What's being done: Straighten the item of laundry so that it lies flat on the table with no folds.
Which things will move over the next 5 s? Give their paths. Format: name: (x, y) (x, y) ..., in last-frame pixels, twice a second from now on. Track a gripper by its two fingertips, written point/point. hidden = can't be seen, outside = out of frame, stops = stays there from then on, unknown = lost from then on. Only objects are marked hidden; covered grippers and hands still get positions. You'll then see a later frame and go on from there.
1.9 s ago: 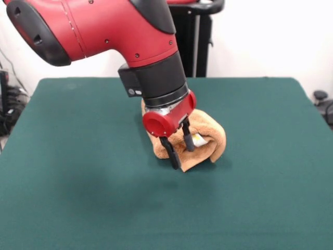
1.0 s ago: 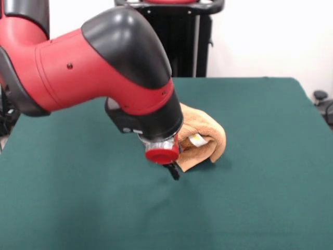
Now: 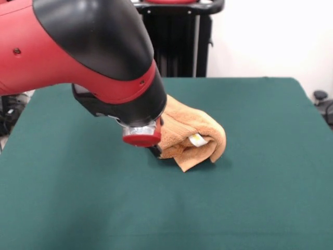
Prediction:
gripper: (162, 124)/(160, 146) (156, 119)/(153, 141) (159, 128)/(156, 151) (176, 148)/(174, 170) (187, 153)/(186, 175) (194, 151)/(193, 173) (199, 152)/(198, 174) (200, 154)/(199, 175) (193, 155)/(192, 175) (186, 150)/(185, 170) (186, 149)/(184, 169)

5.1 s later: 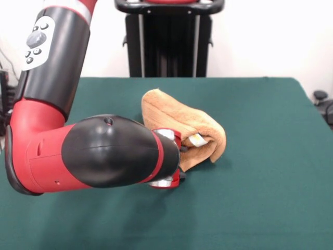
gripper: (186, 149)/(184, 169) (188, 148)/(186, 168) (195, 156)/(193, 176) (198, 156)/(197, 176) (199, 154)/(198, 174) (195, 145)/(194, 165) (194, 143)/(193, 162) (192, 142)/(192, 162) (192, 142)/(191, 162) (192, 146)/(191, 158) (191, 149)/(191, 149)

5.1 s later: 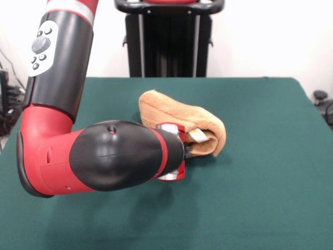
orange towel: (181, 126) (181, 126) (183, 134) (188, 146) (191, 153) (188, 155) (184, 154) (172, 163) (157, 177) (147, 184) (140, 188)
gripper: (191, 148)/(191, 148) (190, 148)/(190, 148) (186, 156)/(186, 156) (176, 164)/(176, 164) (170, 159)/(170, 159) (167, 155)/(167, 155) (160, 153)/(160, 153) (136, 158)/(136, 158) (107, 164)/(107, 164) (92, 164)/(92, 164) (78, 160)/(78, 160)

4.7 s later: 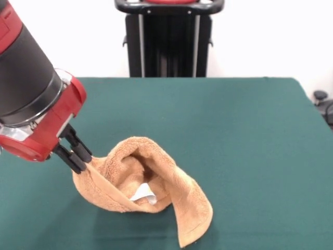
orange towel: (144, 186) (138, 190) (109, 192) (82, 200) (59, 227) (53, 242) (52, 244) (53, 244) (57, 247) (52, 229) (58, 205)
gripper: (88, 162)/(88, 162) (67, 159)/(67, 159) (29, 147)/(29, 147) (6, 124)/(6, 124) outside outside outside outside outside (0, 125)/(0, 125) outside

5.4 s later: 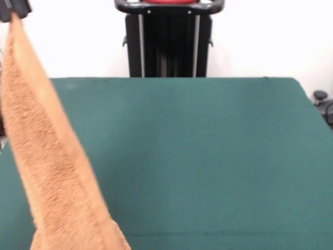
orange towel: (63, 185) (107, 169) (139, 149) (164, 146) (172, 155) (178, 164) (183, 166) (186, 166) (185, 168) (166, 170) (156, 162)
gripper: (14, 18)/(14, 18) (89, 5)/(89, 5) outside outside (203, 37)/(203, 37) (210, 76)/(210, 76) (232, 98)/(232, 98) (254, 113)/(254, 113) (236, 106)/(236, 106) (140, 83)/(140, 83) (98, 84)/(98, 84)

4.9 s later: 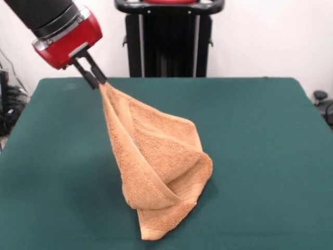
orange towel: (157, 162) (151, 162) (144, 164) (135, 167) (127, 171) (117, 175) (105, 180) (99, 179) (93, 179) (79, 183) (64, 185)
gripper: (100, 83)/(100, 83) (92, 85)/(92, 85) (74, 96)/(74, 96) (58, 114)/(58, 114) (37, 131)/(37, 131) (26, 152)/(26, 152) (8, 167)/(8, 167) (6, 175)/(6, 175) outside outside outside

